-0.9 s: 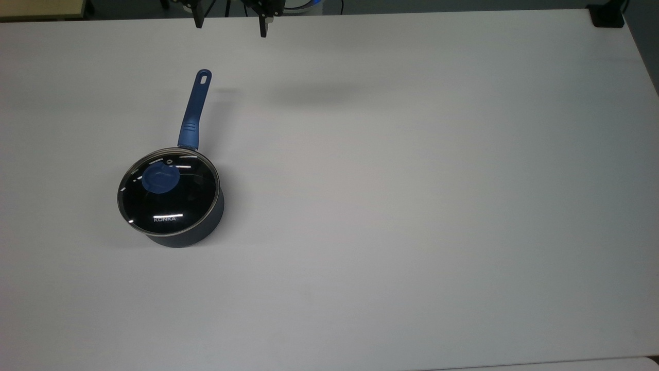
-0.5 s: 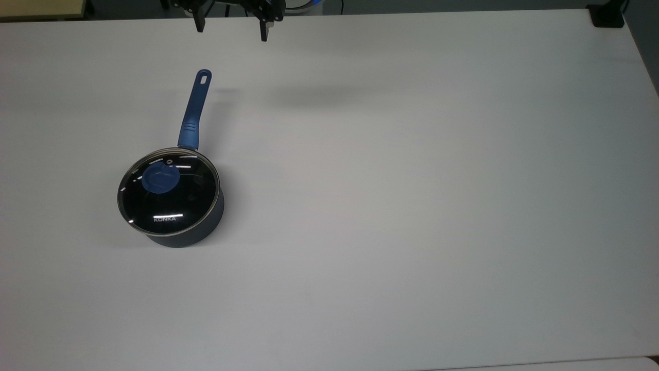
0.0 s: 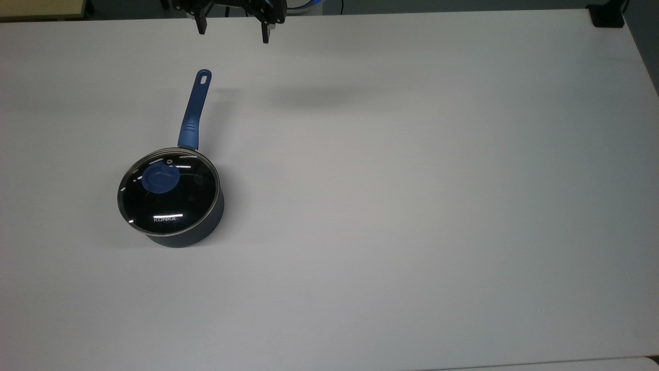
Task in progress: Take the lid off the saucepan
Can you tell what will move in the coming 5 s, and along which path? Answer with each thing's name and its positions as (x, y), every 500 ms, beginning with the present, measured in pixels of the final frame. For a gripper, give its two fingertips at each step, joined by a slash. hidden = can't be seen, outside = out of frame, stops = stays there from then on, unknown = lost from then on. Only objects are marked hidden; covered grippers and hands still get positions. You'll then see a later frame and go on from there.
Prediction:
glass lid with blue knob: (168, 190) (168, 190) (168, 190) (168, 190) (167, 190) (167, 190) (193, 161) (273, 107) (286, 111) (289, 120) (289, 121)
gripper: (206, 33)/(263, 40) (200, 32)/(257, 40) (144, 74)/(199, 88) (130, 162)/(175, 182) (134, 174)/(178, 194) (147, 183)/(177, 197) (168, 152)/(201, 166) (259, 99)/(292, 106) (272, 106)/(301, 111) (270, 108)/(311, 118) (254, 75)/(304, 93)

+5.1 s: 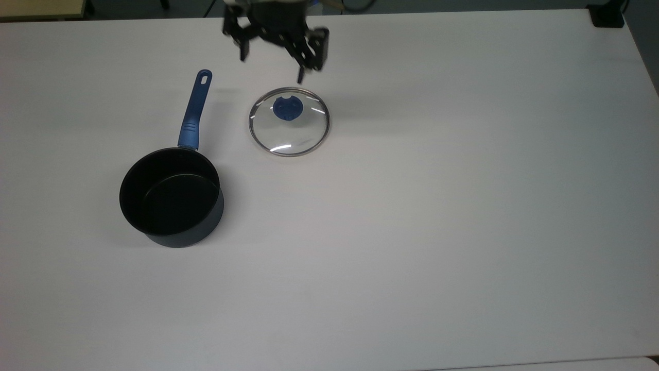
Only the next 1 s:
gripper: (245, 59)/(297, 79) (198, 23)/(252, 40) (176, 15)/(235, 22)

